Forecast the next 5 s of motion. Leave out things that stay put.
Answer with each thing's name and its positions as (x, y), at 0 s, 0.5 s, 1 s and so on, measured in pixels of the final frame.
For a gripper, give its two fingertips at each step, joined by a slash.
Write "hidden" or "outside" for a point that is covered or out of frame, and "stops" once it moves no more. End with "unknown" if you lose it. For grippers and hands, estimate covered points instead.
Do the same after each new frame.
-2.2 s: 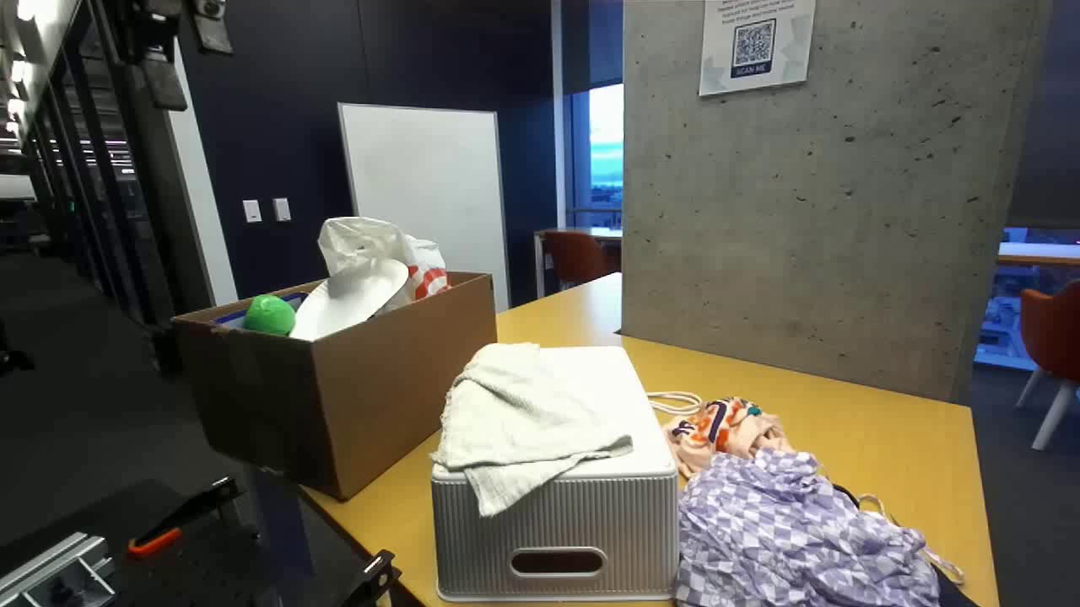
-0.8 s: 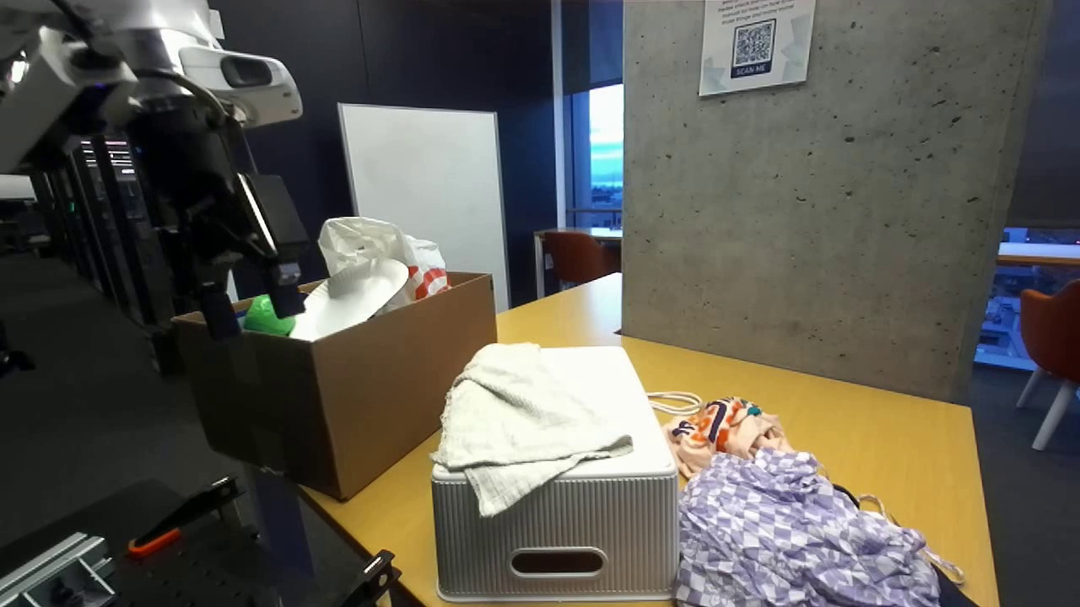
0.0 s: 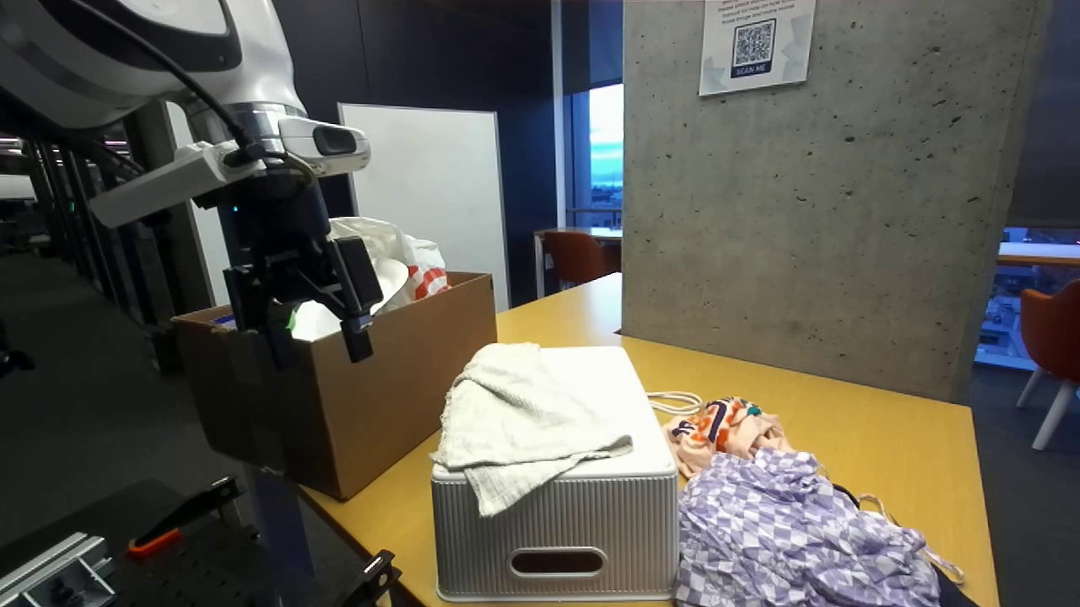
gripper: (362, 358)/(293, 367) (432, 360)/(360, 379) (476, 376)/(409, 398) (488, 384)/(427, 405) (495, 398)/(437, 418) (506, 403)/(448, 423) (519, 392)/(462, 413) (520, 385)/(474, 403) (504, 388)/(490, 393) (490, 358)/(488, 359) (463, 343)/(461, 343)

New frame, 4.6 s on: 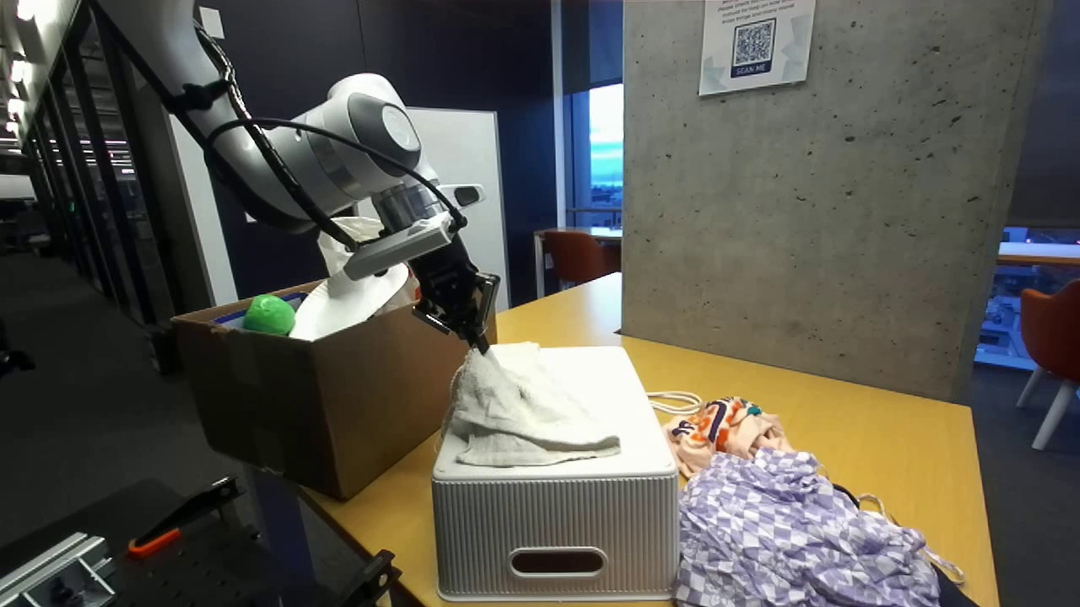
white towel: (520, 408) (502, 407) stops
gripper: (485, 352)/(483, 352) (462, 343)/(459, 343) (471, 360)/(441, 366) (473, 368)/(417, 385) (482, 334)/(418, 371) (467, 330)/(403, 368) (416, 357)/(351, 396) (405, 414)/(336, 456) (426, 421)/(363, 466) (446, 438)/(387, 484) (468, 426)/(414, 473)

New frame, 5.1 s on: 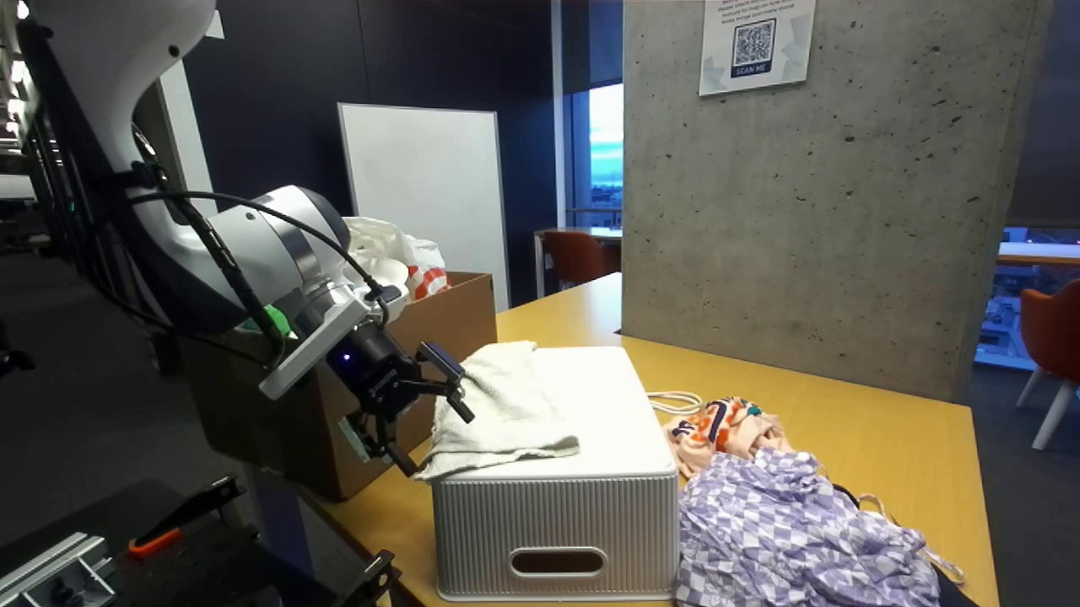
gripper: (469, 421)/(417, 470) (460, 410)/(411, 460) (454, 434)/(405, 484) (464, 432)/(416, 486) (473, 420)/(428, 476) (479, 411)/(437, 465) (476, 400)/(437, 455) (476, 381)/(438, 438) (470, 375)/(433, 433) (467, 382)/(431, 437) (462, 406)/(445, 432)

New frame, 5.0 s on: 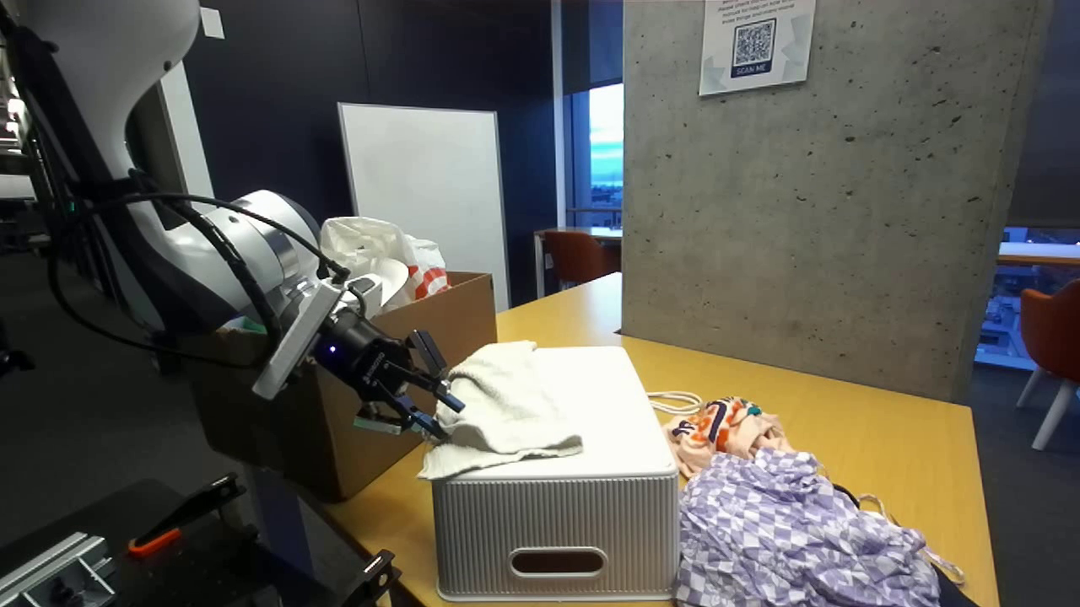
white towel: (499, 410) (501, 410) (507, 416) (530, 434) (542, 431) (553, 419) (559, 420) (570, 419) (568, 425) (560, 432) (560, 432)
gripper: (462, 406)/(445, 432) (456, 418)/(455, 420) (492, 382)/(491, 384) (550, 386)/(548, 387) (583, 361)/(581, 363) (645, 319)/(643, 321) (673, 335)/(671, 336) (709, 327)/(708, 329) (714, 321)/(693, 338) (705, 251)/(656, 290) (554, 204)/(508, 234)

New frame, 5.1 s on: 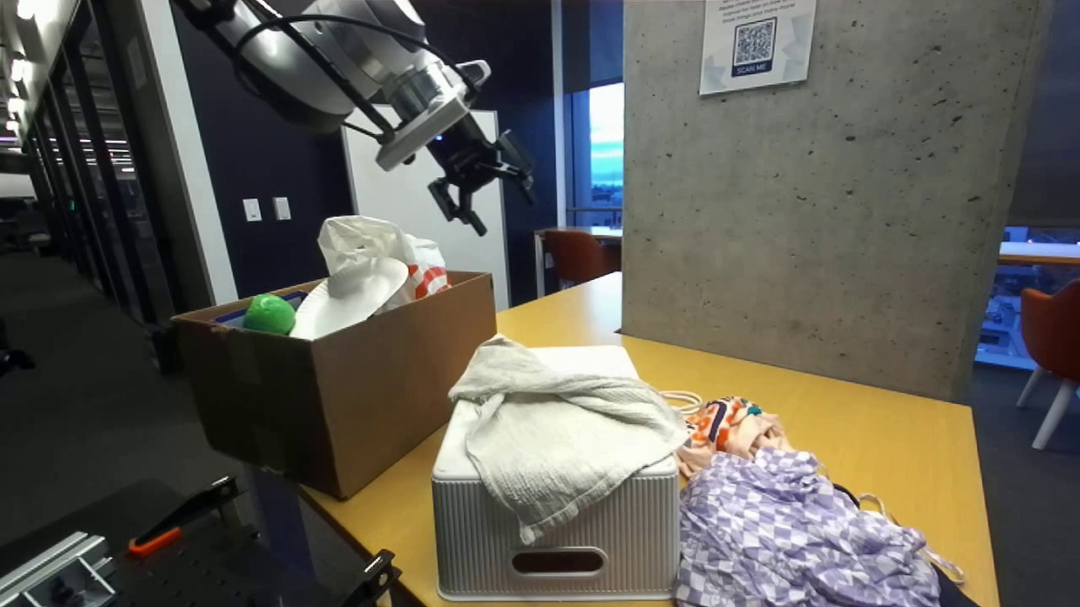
gripper: (532, 206)/(487, 234) (459, 254)/(410, 274) (457, 320)/(404, 340) (466, 359)/(412, 384) (478, 378)/(425, 405) (483, 377)/(434, 406) (478, 386)/(453, 402) (471, 383)/(468, 385) (467, 350)/(465, 352) (503, 326)/(501, 328) (586, 332)/(584, 334)

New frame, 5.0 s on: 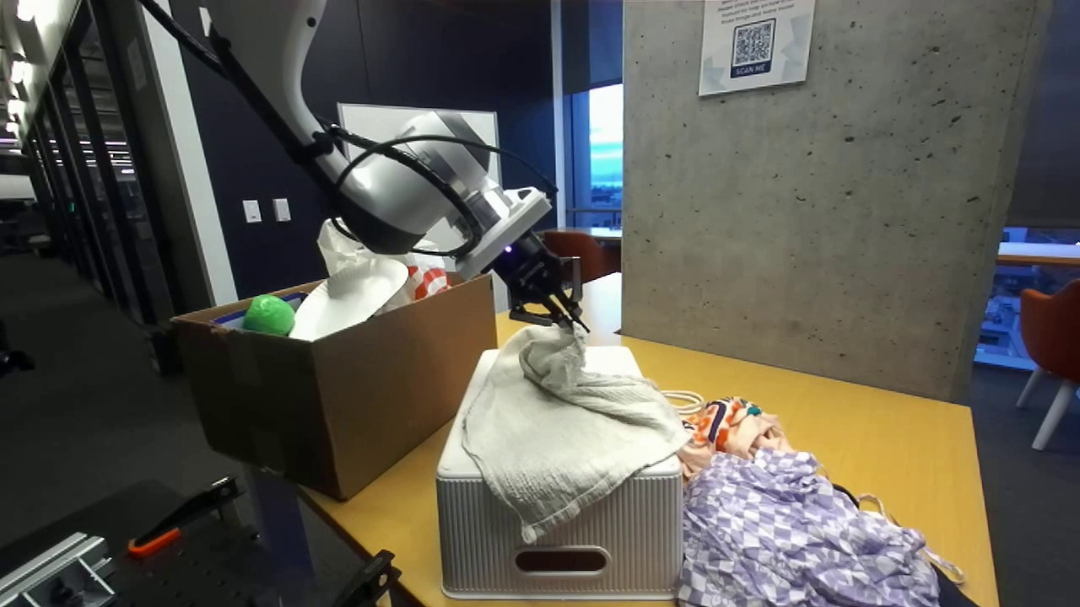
gripper: (586, 332)/(584, 334) (640, 317)/(638, 319) (635, 295)/(634, 297) (630, 294)/(624, 302) (643, 243)/(617, 273) (576, 248)/(529, 273) (519, 325)/(469, 334) (520, 381)/(467, 383) (512, 390)/(459, 390) (523, 410)/(469, 407) (528, 414)/(476, 411)

